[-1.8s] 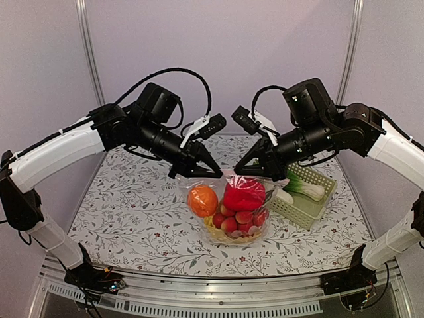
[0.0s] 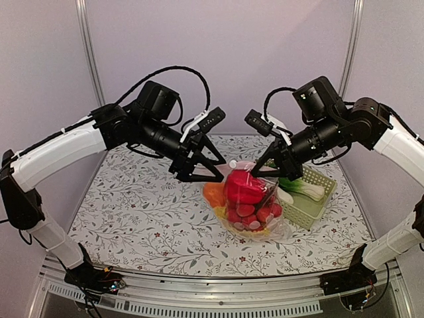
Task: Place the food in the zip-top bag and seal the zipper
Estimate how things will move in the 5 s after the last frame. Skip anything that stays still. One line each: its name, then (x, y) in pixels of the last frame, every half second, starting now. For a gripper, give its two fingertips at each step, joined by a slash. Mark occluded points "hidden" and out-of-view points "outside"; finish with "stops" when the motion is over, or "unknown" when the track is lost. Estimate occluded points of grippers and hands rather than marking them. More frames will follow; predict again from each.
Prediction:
clear zip-top bag of toy food: (246, 201) (244, 203) (242, 204) (240, 206) (235, 205) (231, 205) (231, 206) (233, 207) (233, 206) (232, 204) (230, 200)
robot's left gripper: (225, 165)/(222, 179) (233, 169)/(232, 176) (232, 170)/(231, 179) (231, 176)/(231, 178) (230, 176)/(230, 176) (230, 177)/(230, 177) (230, 178)/(230, 178) (230, 180)/(230, 180) (230, 177)/(230, 177) (228, 172)/(228, 172) (224, 170)/(224, 170)
robot's right gripper: (253, 173)/(253, 173) (252, 175)/(252, 175) (253, 176)/(253, 176) (254, 177)/(254, 177) (252, 178)/(257, 163) (241, 162)/(246, 152) (230, 172)/(232, 165) (231, 171)/(231, 170) (234, 169)/(234, 168) (235, 165)/(236, 164) (236, 163)/(237, 162)

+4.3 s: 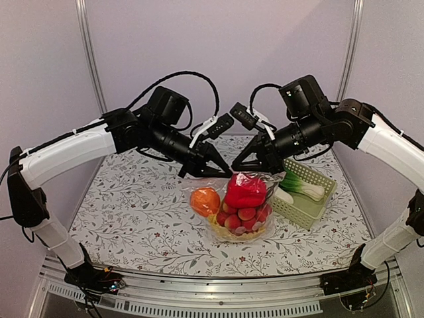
clear zip-top bag of toy food: (233, 205) (231, 201) (229, 198) (222, 195) (218, 192) (211, 186) (211, 186) (208, 180) (199, 168) (197, 174) (195, 176)
robot's left gripper: (230, 174)/(230, 174) (226, 171)/(226, 171) (223, 169)/(223, 169) (215, 164)/(215, 164) (208, 162)/(208, 162) (197, 156)/(197, 156) (196, 153)/(196, 153) (177, 149)/(177, 149) (177, 142)/(177, 142) (157, 137)/(176, 137) (98, 140)/(120, 134)
robot's right gripper: (236, 166)/(236, 165) (236, 164)/(236, 163) (238, 163)/(238, 162) (240, 160)/(240, 159) (242, 160)/(242, 158) (243, 156)/(243, 155) (244, 154)/(245, 152) (261, 160)/(268, 149) (265, 151)/(283, 141) (287, 142)/(309, 143) (325, 145)/(345, 155)

